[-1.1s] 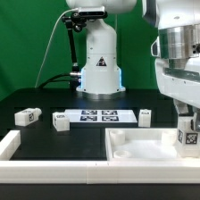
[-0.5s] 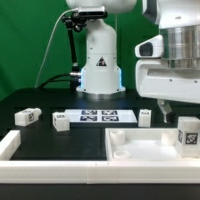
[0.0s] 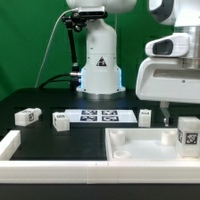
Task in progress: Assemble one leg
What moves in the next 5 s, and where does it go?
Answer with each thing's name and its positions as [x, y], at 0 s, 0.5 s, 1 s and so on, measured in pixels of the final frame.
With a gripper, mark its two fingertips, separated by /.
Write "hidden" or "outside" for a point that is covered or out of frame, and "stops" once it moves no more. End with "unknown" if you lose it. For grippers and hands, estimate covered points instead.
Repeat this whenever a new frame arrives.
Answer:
gripper: [174, 126]/outside [168, 128]/outside [178, 128]/[195, 128] [180, 129]/[197, 130] [182, 128]/[193, 132] [184, 128]/[190, 132] [179, 124]/[196, 134] [172, 126]/outside [171, 128]/outside [166, 130]/outside [176, 130]/[192, 129]

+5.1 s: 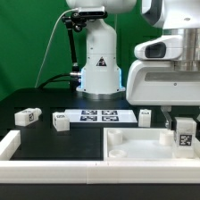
white table leg with markers: [185, 138] [183, 138] [184, 138] [185, 138] [185, 137] [185, 137] [185, 137] [184, 137] [183, 137] [180, 137] [171, 137]
white square tabletop: [150, 148] [151, 148] [151, 148] [151, 148] [150, 148] [150, 148] [150, 148] [150, 148] [150, 148] [148, 147] [141, 145]
gripper: [176, 130]/[193, 130] [176, 129]/[193, 131] [181, 129]/[191, 132] [183, 128]/[189, 133] [180, 125]/[196, 136] [172, 127]/outside [171, 129]/outside [164, 131]/outside [172, 131]/[194, 130] [172, 130]/[189, 131] [161, 129]/[177, 132]

